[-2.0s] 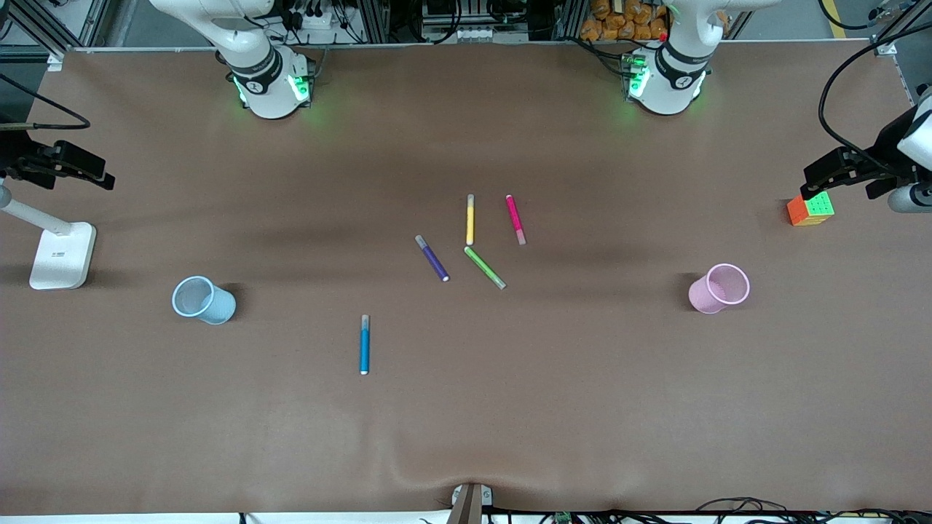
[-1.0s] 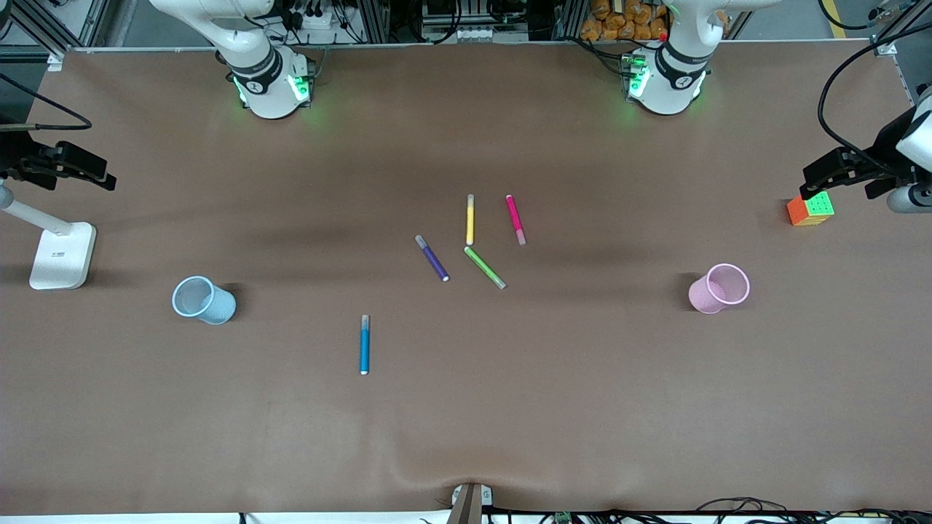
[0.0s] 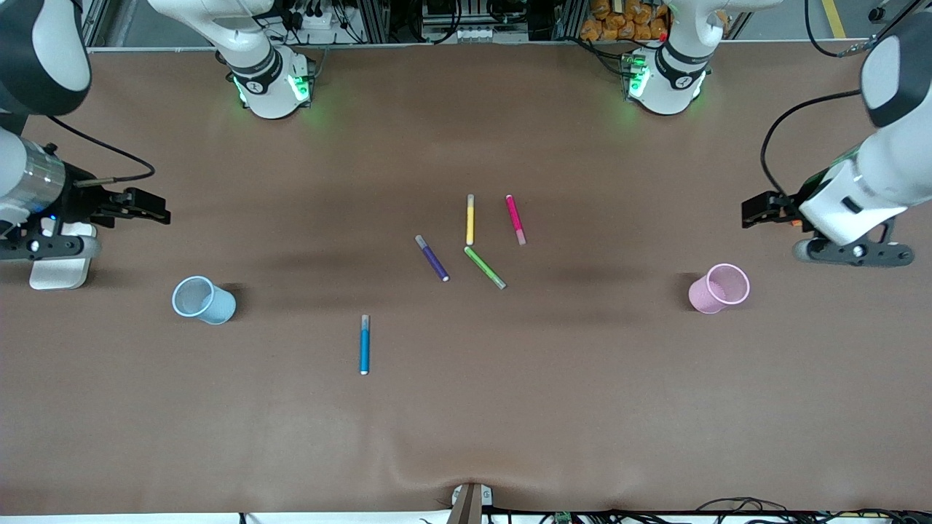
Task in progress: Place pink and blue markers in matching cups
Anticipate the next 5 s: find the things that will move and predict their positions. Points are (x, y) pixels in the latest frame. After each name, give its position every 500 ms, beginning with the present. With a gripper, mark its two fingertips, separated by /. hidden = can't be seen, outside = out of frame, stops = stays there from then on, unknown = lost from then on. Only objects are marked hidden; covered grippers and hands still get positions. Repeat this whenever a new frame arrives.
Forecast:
robot's left gripper: (747, 225)/(802, 229) (700, 236)/(753, 244) (659, 246)/(709, 258) (618, 251)/(667, 258) (558, 253)/(601, 251) (514, 237)/(552, 227) (512, 239)/(547, 229) (510, 239)/(535, 231) (512, 241)/(533, 234) stops
robot's right gripper: (117, 223)/(168, 219) (133, 235)/(183, 230) (149, 245)/(198, 239) (155, 250)/(203, 244) (159, 253)/(207, 246) (161, 254)/(210, 247) (162, 254)/(211, 248) (162, 254)/(211, 248) (193, 261)/(241, 250) (230, 277)/(277, 264) (273, 295)/(317, 280)

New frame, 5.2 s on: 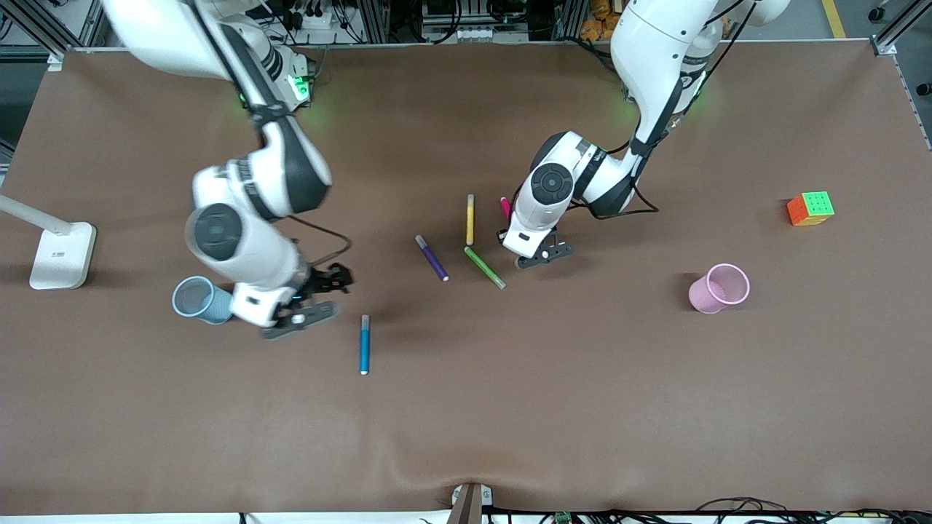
pink marker: (513, 220) (520, 221) (585, 238) (671, 259) (739, 270) (762, 275) hidden hidden hidden hidden hidden
blue marker: (364, 344) (364, 344) (364, 344) (364, 344) (364, 344) (365, 344) (366, 345) (350, 344) (301, 336) (247, 324) hidden
robot's left gripper: (517, 241)/(523, 239) (528, 243)/(534, 240) (596, 265)/(603, 262) (680, 288)/(688, 286) (755, 303)/(765, 300) (783, 315)/(793, 313) (783, 321)/(792, 317) (773, 310)/(781, 306) (769, 309)/(776, 304) (757, 309)/(764, 304) (750, 313)/(765, 302)
robot's right gripper: (303, 305)/(345, 289) (361, 303)/(397, 285) (345, 324)/(382, 307) (338, 327)/(375, 312) (341, 334)/(377, 320) (348, 334)/(381, 323) (363, 336)/(370, 333) (357, 343)/(363, 340) (307, 332)/(313, 327) (237, 318)/(242, 312) (151, 297)/(155, 289)

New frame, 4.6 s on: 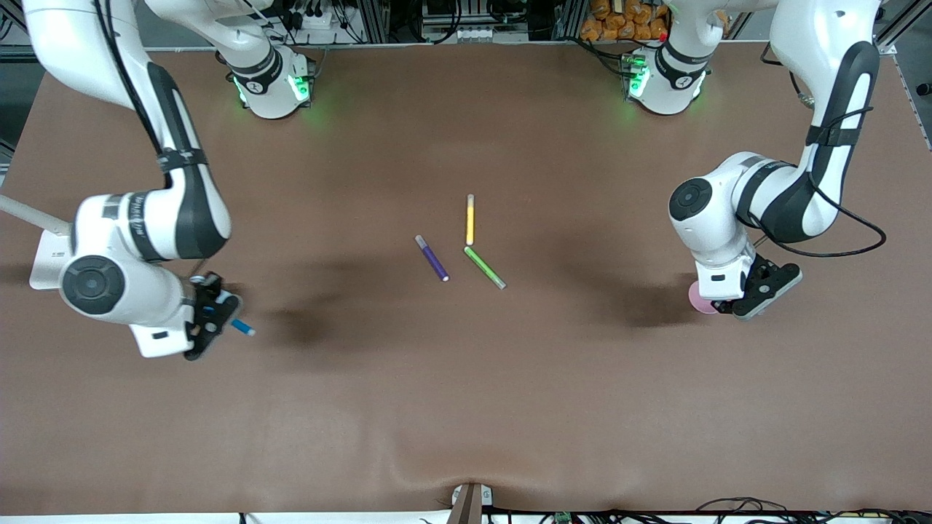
blue marker: (226, 317) hidden (116, 281) (127, 278) (150, 278) (158, 285) (165, 289) (185, 295) (200, 300) (200, 300) hidden
robot's left gripper: (756, 310)/(763, 305) (747, 316)/(768, 299) (744, 324)/(785, 299) (755, 328)/(802, 305) (759, 327)/(811, 309) (753, 304)/(806, 288) (749, 263)/(805, 251) (757, 211)/(814, 203) (769, 189)/(823, 185) (777, 193)/(833, 189) (776, 193)/(833, 192)
robot's right gripper: (214, 313)/(219, 307) (135, 292)/(139, 284) (104, 280)/(106, 271) (115, 284)/(117, 275) (143, 279)/(145, 271) (143, 289)/(145, 281) (154, 292)/(156, 284) (157, 298)/(159, 283) (159, 313)/(165, 270) (157, 308)/(168, 264) (140, 290)/(167, 245)

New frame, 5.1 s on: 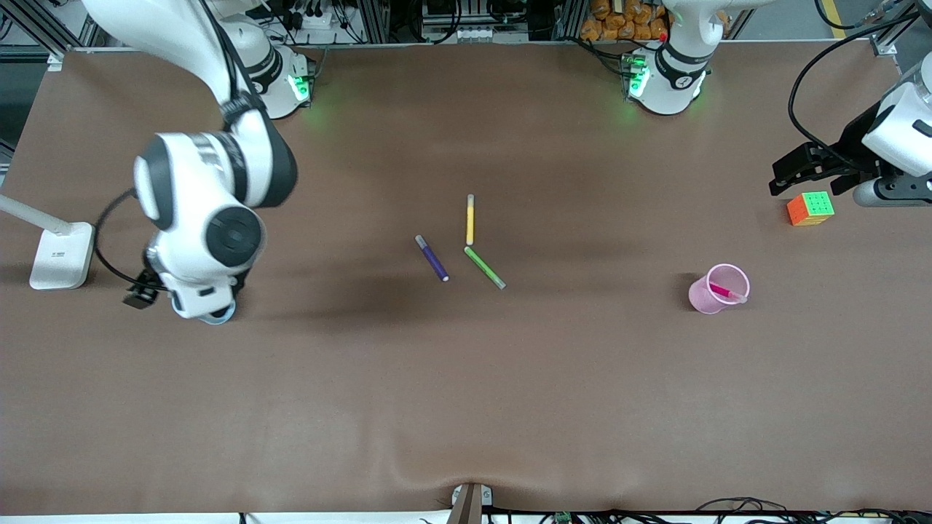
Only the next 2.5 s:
robot's left gripper: (776, 193)/(833, 192) (782, 193)/(840, 192) (798, 193)/(858, 191) (797, 196)/(856, 193) (803, 194)/(864, 192) (806, 193)/(867, 191)
robot's right gripper: (135, 289)/(164, 244) (94, 274)/(144, 236) (61, 246)/(124, 223) (57, 210)/(120, 198) (71, 187)/(128, 179) (67, 182)/(121, 175)

